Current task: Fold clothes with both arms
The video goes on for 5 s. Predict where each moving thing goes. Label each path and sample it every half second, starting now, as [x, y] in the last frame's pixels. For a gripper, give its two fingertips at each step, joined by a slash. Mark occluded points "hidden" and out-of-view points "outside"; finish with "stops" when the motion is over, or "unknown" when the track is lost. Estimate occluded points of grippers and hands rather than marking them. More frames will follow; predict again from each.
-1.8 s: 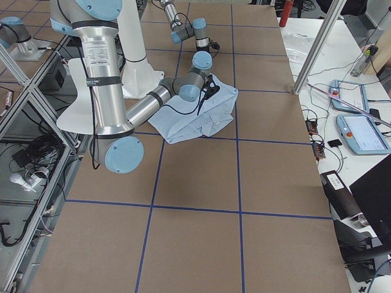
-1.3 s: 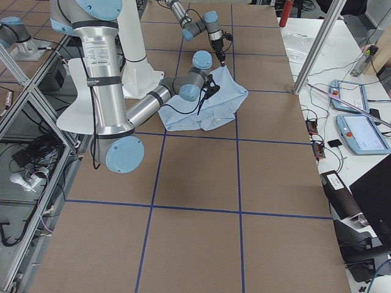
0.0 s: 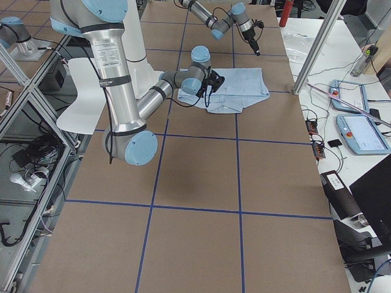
robot's left gripper: [257, 54]/[259, 56] [245, 44]/[246, 46] [240, 40]/[241, 42] stops
robot's right gripper: [212, 85]/[203, 97] [200, 82]/[198, 94] [191, 84]/[195, 93] [189, 87]/[195, 94] [189, 91]/[195, 97] [192, 99]/[199, 105] [190, 104]/[198, 110] [189, 96]/[193, 104] [184, 89]/[179, 99] [185, 90]/[177, 98] [188, 93]/[180, 100]

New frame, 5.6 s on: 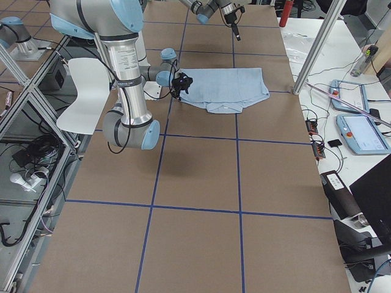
robot's left gripper: [239, 39]/[240, 41] [239, 39]/[240, 41] [239, 39]/[240, 41] [239, 39]/[240, 41] [237, 39]/[239, 40] [220, 49]/[223, 49] [196, 62]/[200, 63] [185, 67]/[189, 68] [182, 68]/[185, 70] [180, 69]/[183, 71] [180, 70]/[181, 71]
robot's right gripper: [187, 94]/[180, 100] [188, 94]/[181, 100] [187, 95]/[182, 100] [184, 97]/[184, 97] [184, 95]/[184, 96] [181, 94]/[181, 94] stops

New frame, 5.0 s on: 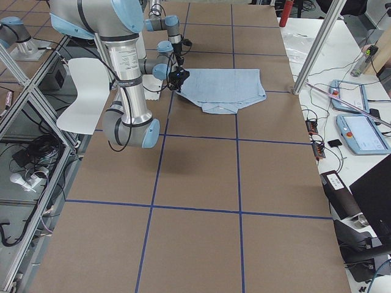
light blue shirt: [221, 89] [221, 88] [222, 87] [227, 87] [232, 87] [236, 87] [238, 88] stops
robot's left gripper: [180, 71]/[181, 71] [180, 67]/[180, 67] [189, 53]/[189, 53] [217, 49]/[217, 49] [234, 50]/[234, 50] [247, 57]/[247, 57] [255, 62]/[255, 62] [258, 63]/[260, 64] [259, 60]/[263, 61] [253, 50]/[255, 50] [243, 34]/[243, 35]
robot's right gripper: [180, 92]/[180, 92] [181, 90]/[180, 90] [186, 81]/[186, 81] [207, 75]/[207, 76] [230, 74]/[230, 74] [245, 82]/[245, 82] [252, 89]/[251, 89] [255, 92]/[254, 92] [263, 89]/[258, 96] [268, 92]/[261, 103] [259, 119]/[255, 132]

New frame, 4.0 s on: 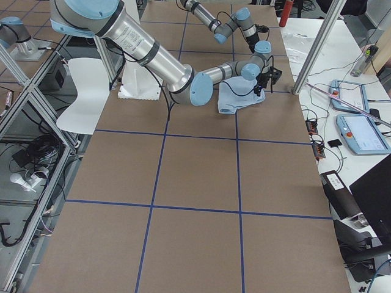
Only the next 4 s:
robot's left gripper: [259, 59]/[263, 60] [252, 48]/[254, 49] [243, 32]/[242, 34] [237, 11]/[235, 14] outside/[226, 3] outside/[223, 1] stops
robot's right gripper: [264, 89]/[259, 96] [267, 94]/[261, 105] [258, 121]/[255, 135] [241, 155]/[241, 173] [226, 170]/[226, 189] [228, 169]/[230, 188] stops

